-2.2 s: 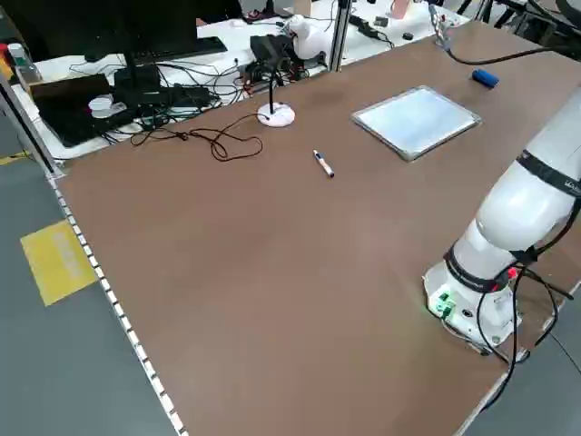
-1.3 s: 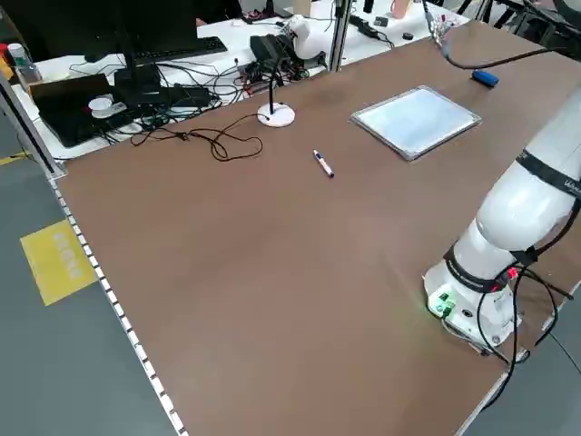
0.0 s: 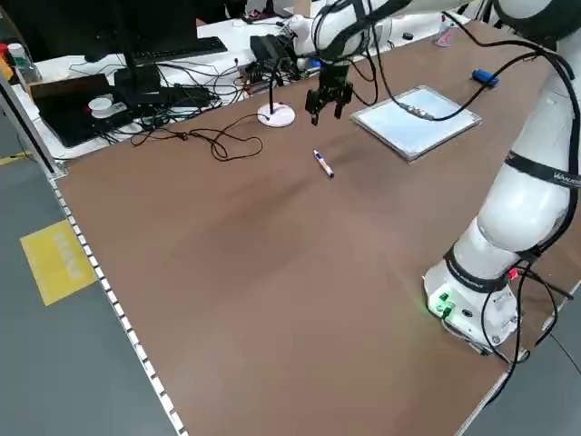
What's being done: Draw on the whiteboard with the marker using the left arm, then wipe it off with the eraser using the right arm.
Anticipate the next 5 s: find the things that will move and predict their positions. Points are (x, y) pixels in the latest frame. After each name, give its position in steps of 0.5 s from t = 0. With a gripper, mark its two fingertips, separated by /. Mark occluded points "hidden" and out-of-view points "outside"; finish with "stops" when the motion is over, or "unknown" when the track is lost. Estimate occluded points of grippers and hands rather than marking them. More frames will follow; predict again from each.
white marker pen: (323, 163) (323, 163) (323, 163) (323, 164) (324, 164) (324, 164) (324, 164) (326, 161) (327, 157) (346, 142) (375, 117)
left gripper: (314, 124)/(338, 118) (314, 139)/(336, 133) (315, 154)/(334, 149) (315, 166)/(333, 161) (317, 168)/(332, 164) (319, 169)/(332, 166) (321, 170)/(331, 167) (323, 166)/(332, 163) (326, 162)/(333, 160) (345, 145)/(351, 143) (375, 120)/(381, 118)

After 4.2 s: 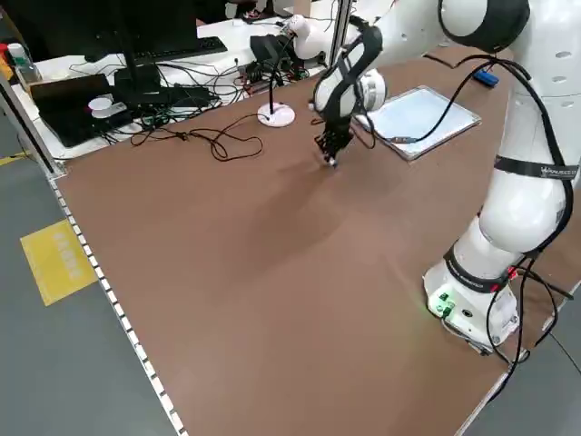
white marker pen: (328, 156) (357, 132) (387, 107) (405, 93) hidden hidden hidden hidden hidden hidden hidden
left gripper: (327, 161)/(333, 158) (357, 135)/(363, 133) (387, 110)/(393, 108) (406, 96)/(412, 95) (410, 100)/(415, 98) (413, 103)/(419, 102) (416, 107)/(422, 105) (417, 111)/(424, 109) (418, 115)/(424, 113) (415, 117)/(422, 115) (412, 118)/(419, 116)

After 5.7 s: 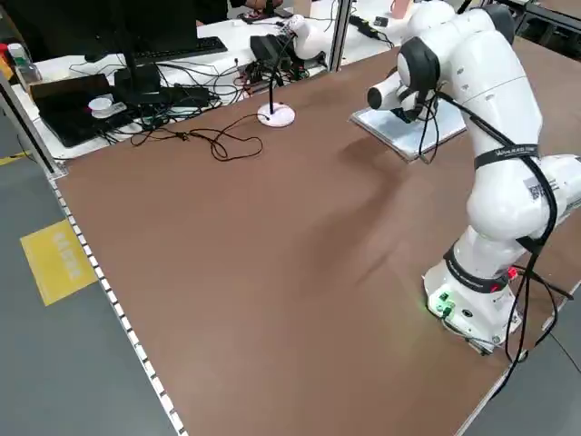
white marker pen: hidden hidden hidden hidden (408, 100) (405, 97) (394, 98) (375, 106) (355, 111) (334, 112) (322, 129)
left gripper: (409, 117)/(415, 115) (409, 118)/(416, 117) (409, 115)/(415, 113) (407, 108)/(414, 106) (406, 101)/(413, 99) (404, 95)/(410, 94) (396, 97)/(401, 95) (379, 108)/(384, 105) (359, 114)/(364, 110) (337, 116)/(342, 113) (324, 134)/(330, 131)

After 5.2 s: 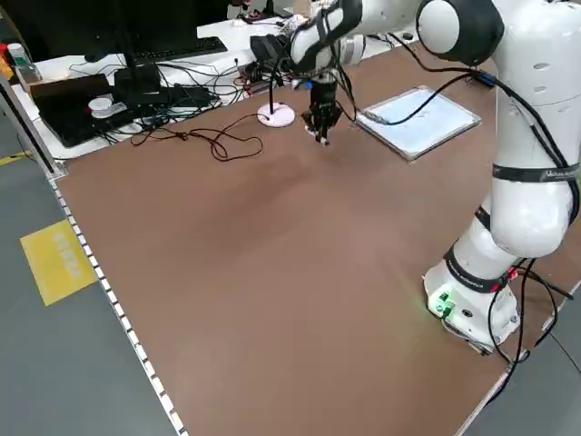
white marker pen: (317, 135) (321, 147) (326, 159) (317, 154) (308, 148) (303, 152) (299, 163) stops
left gripper: (319, 142)/(325, 139) (323, 154)/(330, 151) (328, 165)/(334, 163) (319, 159)/(333, 155) (310, 153)/(332, 148) (308, 150)/(332, 144) (310, 148)/(334, 142) (305, 120)/(330, 116) (307, 93)/(333, 89) (320, 65)/(347, 61) (333, 37)/(361, 34)

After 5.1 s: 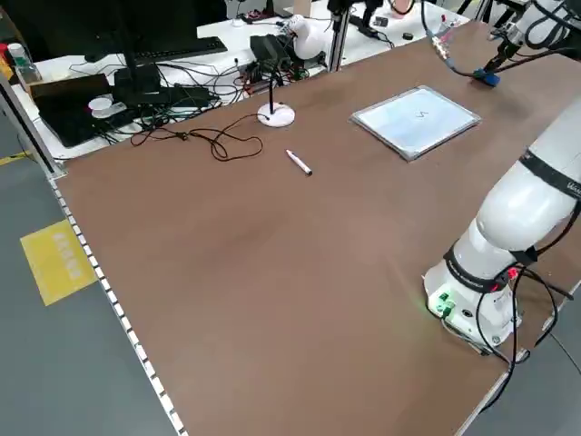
blue eraser: (486, 78) (476, 70) (466, 63) (456, 76) (446, 89) (439, 100) (437, 109) (429, 114) (421, 115) (413, 117) (408, 118)
left gripper: (336, 32)/(364, 28) (341, 27)/(369, 22) (346, 23)/(374, 16) stops
right gripper: (483, 75)/(488, 73) (473, 68)/(479, 65) (463, 60)/(469, 57) (453, 73)/(460, 71) (442, 86)/(450, 84) (435, 97)/(443, 95) (432, 106)/(440, 104) (425, 111)/(433, 108) (417, 112)/(425, 110) (408, 113)/(417, 111) (404, 114)/(413, 112)

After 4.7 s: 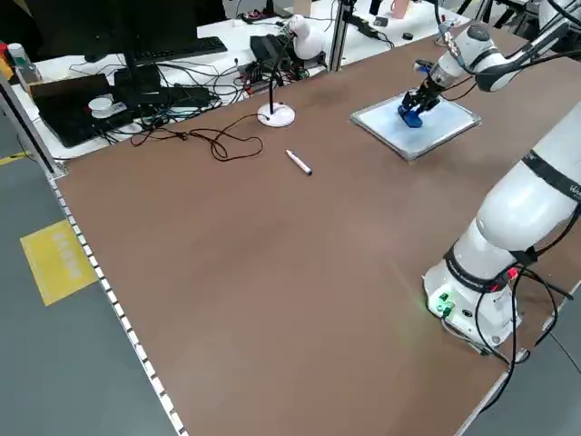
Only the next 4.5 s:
blue eraser: (409, 117) (408, 118) (418, 99) (431, 80) (449, 63) (464, 53) (477, 44) (486, 41) (488, 46) (491, 51)
right gripper: (405, 114)/(414, 112) (403, 114)/(412, 113) (413, 95)/(423, 94) (426, 77)/(436, 76) (445, 60)/(453, 58) (459, 49)/(467, 48) (472, 41)/(480, 39) (481, 38)/(489, 36) (484, 43)/(491, 40) (487, 48)/(494, 45)

